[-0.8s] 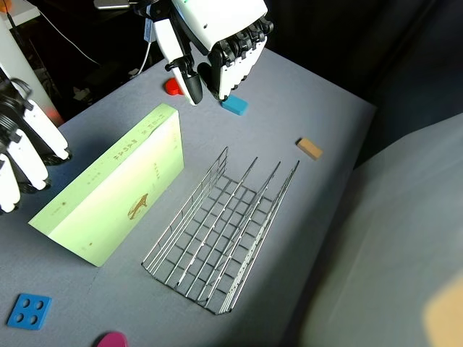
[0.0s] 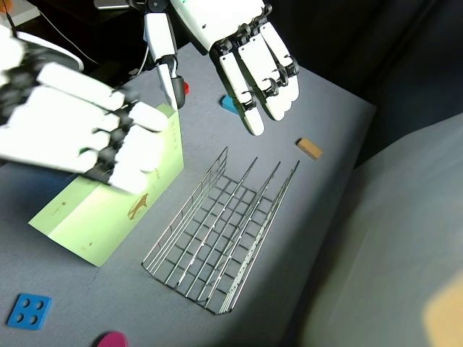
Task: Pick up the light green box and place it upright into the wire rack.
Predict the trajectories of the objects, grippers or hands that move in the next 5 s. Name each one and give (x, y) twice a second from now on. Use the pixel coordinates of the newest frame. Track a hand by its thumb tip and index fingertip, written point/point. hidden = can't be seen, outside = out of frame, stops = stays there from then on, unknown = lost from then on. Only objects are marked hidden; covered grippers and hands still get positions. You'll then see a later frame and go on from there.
light green box: (116, 185) (116, 185) (116, 185) (116, 185) (116, 185) (109, 184) (108, 173) (116, 172) (137, 163) (167, 161) (180, 170)
left robot hand: (76, 141)/(162, 130) (97, 144)/(180, 125) (100, 147)/(182, 136) (99, 151)/(179, 152) (98, 155)/(176, 167) (106, 158)/(147, 163) (107, 146)/(156, 151) (105, 134)/(172, 138) (127, 119)/(202, 119) (159, 121)/(225, 120) (172, 133)/(231, 133)
right robot hand: (179, 108)/(258, 132) (193, 103)/(268, 123) (205, 102)/(278, 118) (216, 100)/(289, 115) (228, 99)/(300, 111) (229, 99)/(300, 111) (231, 98)/(301, 110) (233, 97)/(302, 109) (225, 98)/(294, 111) (223, 98)/(293, 111) (227, 96)/(295, 108)

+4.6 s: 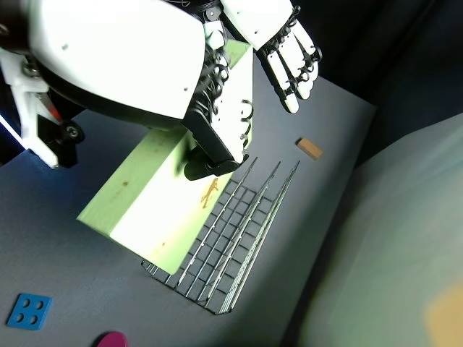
light green box: (174, 161) (182, 172) (190, 183) (198, 194) (195, 203) (195, 207) (196, 207) (200, 207) stops
left robot hand: (165, 123)/(229, 121) (174, 135)/(231, 135) (183, 148)/(233, 149) (192, 160)/(236, 163) (189, 171)/(231, 173) (189, 178)/(231, 181) (190, 178)/(233, 180) (185, 177)/(252, 180) (160, 165)/(250, 168) (89, 168)/(195, 172) (29, 164)/(121, 164)
right robot hand: (224, 98)/(293, 111) (228, 95)/(295, 108) (233, 93)/(297, 105) (238, 91)/(299, 102) (238, 90)/(301, 101) (225, 91)/(292, 105) (206, 97)/(277, 114) (198, 98)/(270, 116) (181, 102)/(252, 126) (171, 104)/(245, 127) (171, 102)/(221, 115)

